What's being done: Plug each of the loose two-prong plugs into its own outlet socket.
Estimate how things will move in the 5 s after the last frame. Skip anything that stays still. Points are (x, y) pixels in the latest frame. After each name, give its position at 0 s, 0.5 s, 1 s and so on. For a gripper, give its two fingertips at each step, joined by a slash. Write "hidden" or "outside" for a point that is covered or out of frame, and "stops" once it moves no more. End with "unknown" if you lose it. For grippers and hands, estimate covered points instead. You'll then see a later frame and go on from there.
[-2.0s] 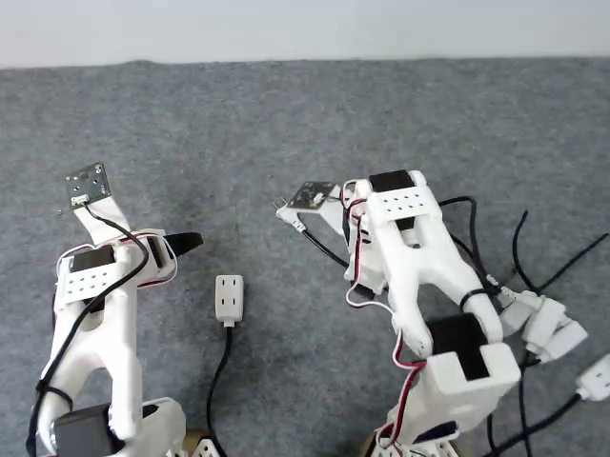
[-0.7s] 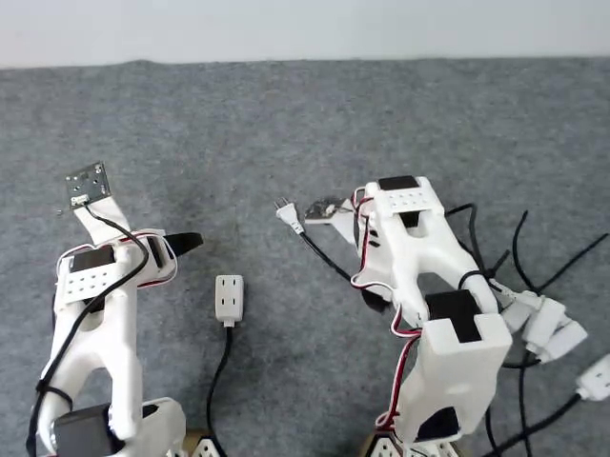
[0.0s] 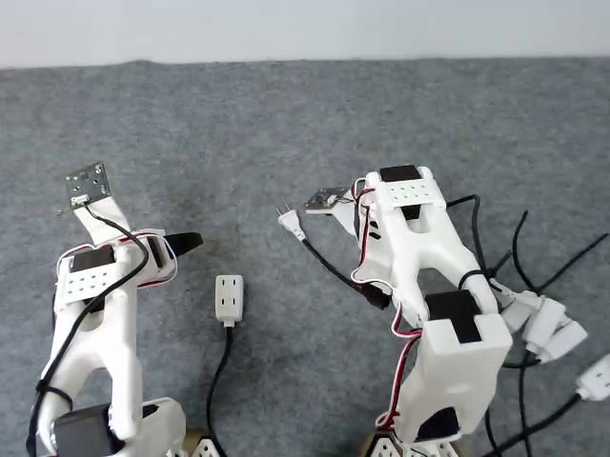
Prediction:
white two-prong plug with black cord: (329, 258) (352, 256) (372, 285) (372, 310) (371, 315) (371, 315) (371, 315) (371, 315) (377, 311) (417, 274) (408, 254)
right gripper: (389, 300)/(383, 308) (407, 273)/(400, 280) (390, 228)/(364, 250) (357, 211)/(328, 236) (383, 284)/(356, 308) (401, 317)/(379, 338) (414, 334)/(395, 353) (426, 352)/(412, 367) (425, 351)/(418, 359) (439, 279)/(433, 287) (422, 248)/(416, 256)

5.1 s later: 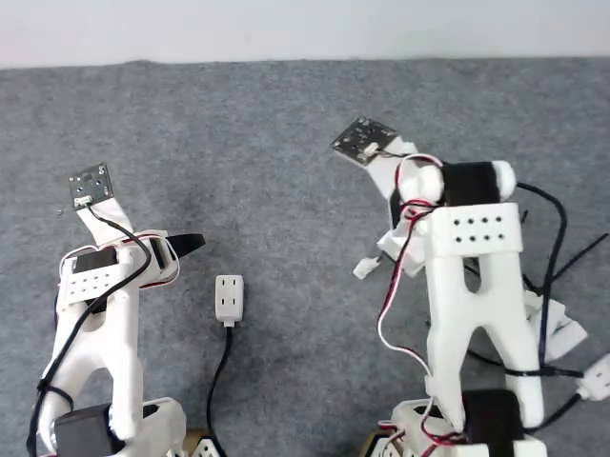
white two-prong plug with black cord: (404, 251) (441, 279) (408, 271) (374, 268) (347, 268) (341, 266) (345, 264) (349, 261) (350, 260) stops
right gripper: (417, 244)/(411, 251) (458, 276)/(452, 284) (415, 268)/(408, 275) (377, 260)/(369, 267) (376, 240)/(359, 253) (390, 242)/(367, 258) (399, 262)/(377, 280) (406, 278)/(385, 297) (404, 273)/(383, 291) (402, 268)/(381, 285) (401, 265)/(380, 280)

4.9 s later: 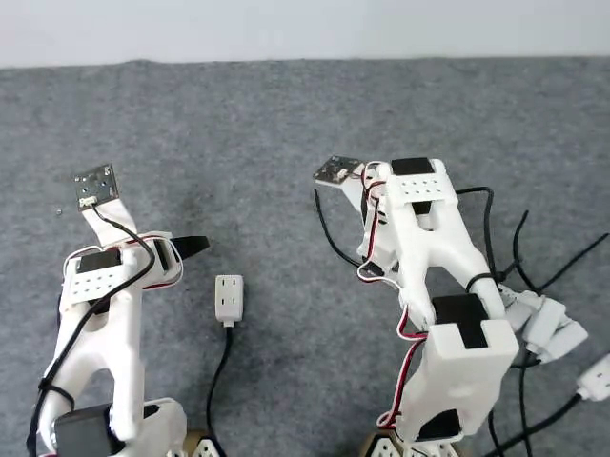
white two-prong plug with black cord: (351, 256) (350, 253) (346, 260) (346, 260) (327, 239) (309, 218) (293, 204) (293, 217) (293, 229) (296, 232) (306, 228)
left gripper: (209, 242)/(137, 271) (209, 242)/(137, 271) (209, 242)/(137, 271) (209, 242)/(137, 271) (203, 251)/(141, 271) (197, 260)/(144, 271) (199, 268)/(153, 273) (233, 278)/(184, 284) (257, 285)/(211, 291) (248, 282)/(219, 285) (249, 276)/(215, 279)
right gripper: (400, 265)/(379, 280) (406, 268)/(385, 281) (389, 274)/(376, 287) (381, 278)/(370, 289) (367, 265)/(355, 276) (353, 253)/(341, 263) (340, 245)/(328, 255) (335, 258)/(323, 267) (332, 268)/(319, 278) (334, 271)/(322, 281) (343, 268)/(331, 276)

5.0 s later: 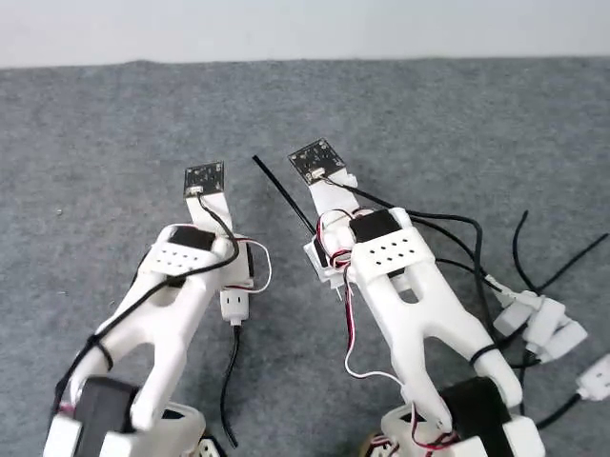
white two-prong plug with black cord: (306, 228) (302, 229) (260, 257) (262, 256) (260, 256) (252, 255) (245, 255) (235, 249) (221, 237) (218, 233) (216, 234)
left gripper: (249, 276)/(215, 279) (208, 282)/(173, 282) (198, 308)/(170, 299) (202, 313)/(174, 301) (197, 311)/(169, 301) (179, 299)/(152, 295) (161, 288)/(134, 290) (150, 281)/(124, 287) stops
right gripper: (343, 268)/(331, 276) (341, 272)/(329, 282) (316, 301)/(305, 312) (307, 294)/(295, 305) (295, 288)/(282, 298) (279, 285)/(267, 293) (264, 281)/(251, 288) (253, 278)/(239, 284) (248, 277)/(234, 283) stops

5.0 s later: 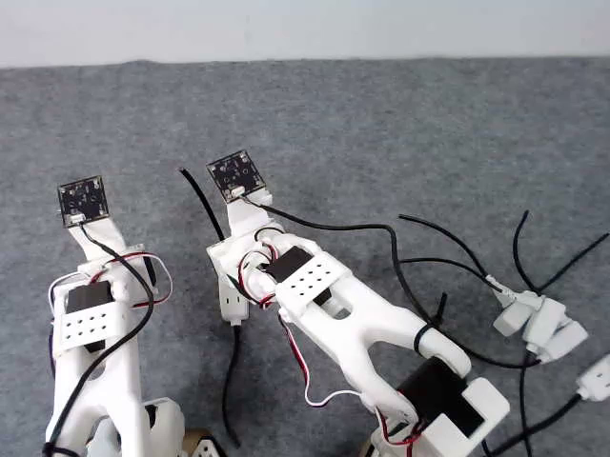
white two-prong plug with black cord: (216, 234) (214, 237) (215, 242) (221, 249) (227, 260) (235, 267) (238, 267) (237, 262) (237, 259) (228, 257) (216, 256)
left gripper: (150, 281)/(124, 287) (155, 283)/(129, 288) (163, 292)/(137, 292) (174, 311)/(150, 301) (180, 323)/(156, 310) (171, 314)/(146, 307) (150, 288)/(124, 291) stops
right gripper: (246, 275)/(233, 282) (245, 277)/(231, 284) (246, 278)/(233, 286) (252, 279)/(239, 288) (255, 283)/(243, 292) (257, 283)/(244, 292) (251, 282)/(238, 288) (248, 281)/(235, 287) (248, 280)/(235, 285) (245, 280)/(232, 287) (242, 281)/(230, 290)

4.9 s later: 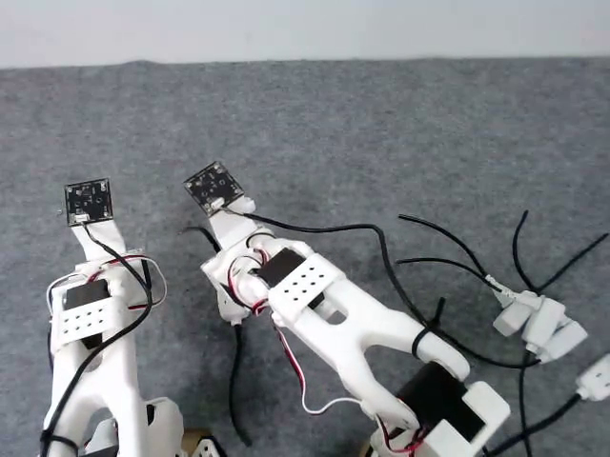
white two-prong plug with black cord: (216, 255) (216, 261) (216, 266) (215, 268) (215, 268) (216, 269) (217, 269) (217, 274) (217, 276) (226, 283) (210, 285)
left gripper: (147, 284)/(122, 288) (147, 284)/(122, 288) (147, 284)/(122, 288) (147, 284)/(122, 288) (147, 284)/(122, 288) (147, 284)/(122, 288) (147, 284)/(122, 288) (147, 284)/(122, 288) (147, 284)/(122, 288) (147, 284)/(122, 288) (132, 280)/(108, 289)
right gripper: (242, 281)/(230, 289) (242, 282)/(231, 291) (242, 282)/(231, 293) (242, 283)/(232, 293) (243, 283)/(232, 293) (244, 283)/(233, 293) (245, 283)/(234, 293) (244, 286)/(234, 296) (244, 289)/(234, 299) (244, 293)/(234, 304) (241, 300)/(228, 310)

